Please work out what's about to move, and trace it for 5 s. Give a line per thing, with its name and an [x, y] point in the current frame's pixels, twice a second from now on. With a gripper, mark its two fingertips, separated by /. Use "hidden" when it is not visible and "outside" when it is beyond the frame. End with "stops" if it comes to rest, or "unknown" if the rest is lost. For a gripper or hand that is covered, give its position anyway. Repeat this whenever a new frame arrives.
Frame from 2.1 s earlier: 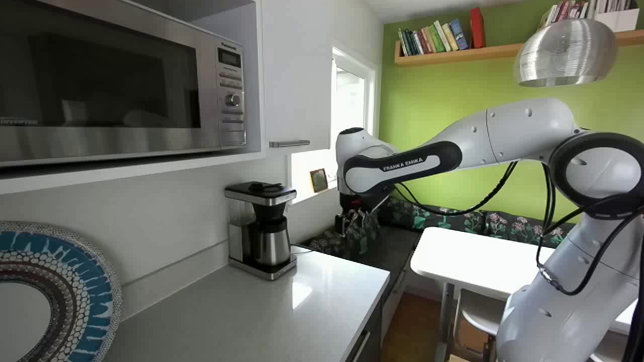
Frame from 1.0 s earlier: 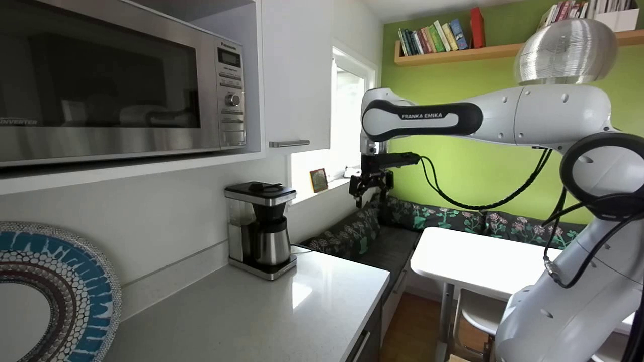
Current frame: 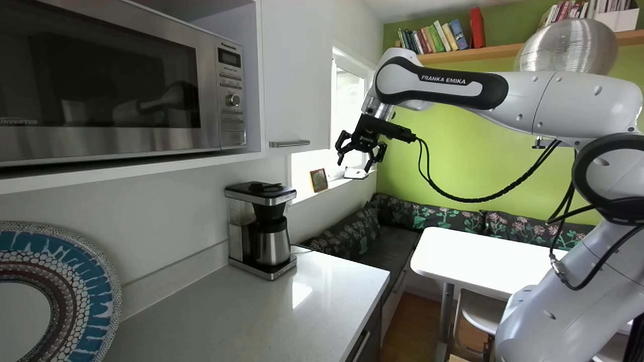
white cabinet door: [298, 72] [298, 72] [298, 72] [298, 72] [298, 72] [299, 72] [302, 73] [312, 74] [322, 74] [340, 75] [355, 75]
gripper: [365, 172]/[340, 166] [354, 169]/[329, 156] [335, 160]/[313, 141] [311, 160]/[292, 139] [299, 164]/[280, 142] [300, 165]/[281, 145] [309, 164]/[288, 146] [329, 164]/[308, 148] [343, 163]/[323, 149] [366, 164]/[347, 152] [391, 161]/[374, 152]

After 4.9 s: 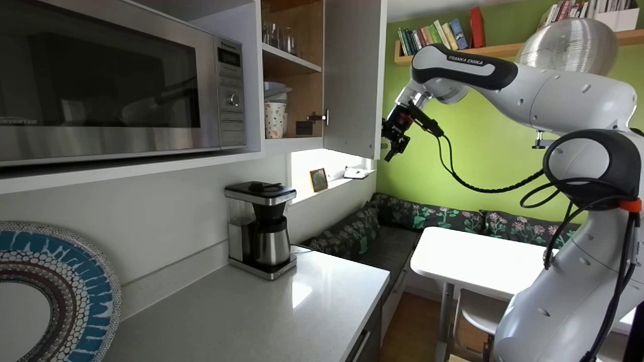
gripper: [385, 162]/[367, 152] [397, 159]/[381, 151] [398, 161]/[381, 151] [395, 165]/[379, 151] [390, 160]/[374, 145] [393, 150]/[377, 135] [412, 133]/[395, 121] [427, 114]/[411, 104] [433, 99]/[417, 92] [415, 85]/[399, 81] [411, 88]/[393, 90]

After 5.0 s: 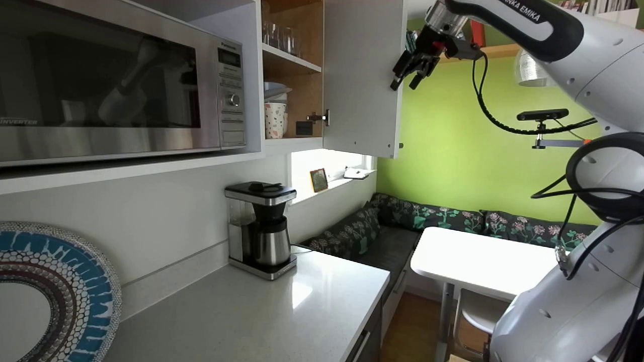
white cabinet door: [363, 75] [370, 74] [376, 74] stops
gripper: [411, 88]/[393, 90] [426, 80]/[407, 87] [437, 84]/[414, 89] [413, 94]/[389, 87] [358, 98]/[339, 82] [322, 106]/[305, 86] [323, 105]/[306, 85] [315, 100]/[299, 81] [306, 101]/[290, 84] [296, 101]/[281, 85] [287, 95]/[281, 88]

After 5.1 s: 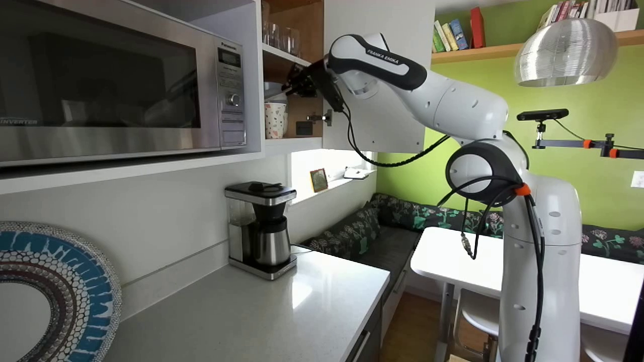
white plate: [266, 95] [267, 91] [269, 85] [275, 80] [284, 78] [297, 75] [307, 84] [314, 104] [312, 120] [314, 134] [325, 177]
gripper: [286, 94]/[282, 89] [287, 87]/[287, 86] [289, 80]/[289, 79] [300, 72]/[300, 71] [317, 69]/[316, 69] [327, 70]/[327, 70] [337, 77]/[336, 77] [340, 97]/[340, 97] [337, 110]/[336, 110] [336, 122]/[336, 122] [344, 164]/[343, 164]

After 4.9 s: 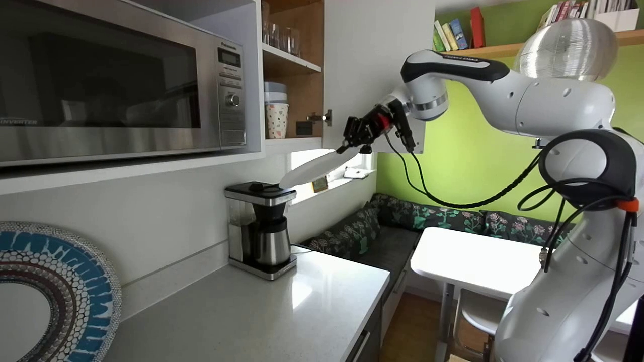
white plate: [320, 166] [338, 207] [346, 244] [340, 267] [338, 277] [336, 283] [331, 297] [329, 313] stops
gripper: [339, 156]/[339, 155] [357, 190]/[357, 190] [361, 227]/[360, 227] [356, 249]/[355, 248] [354, 257]/[354, 257] [353, 261]/[352, 261] [346, 275]/[346, 275] [351, 281]/[344, 276] [357, 265]/[342, 256] [352, 245]/[335, 236] [351, 238]/[335, 231]

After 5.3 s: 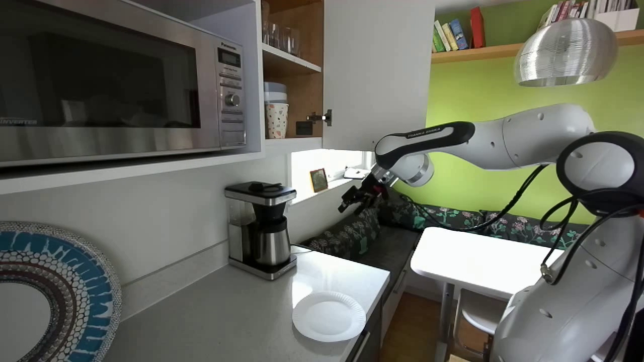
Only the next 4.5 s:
gripper: [355, 215]/[340, 213] [363, 188]/[350, 189] [367, 177]/[353, 175] [364, 151]/[349, 149] [357, 117]/[343, 110] [341, 112]/[326, 99] [334, 113]/[319, 97] [326, 115]/[312, 96] [318, 116]/[303, 96] [308, 118]/[293, 99]

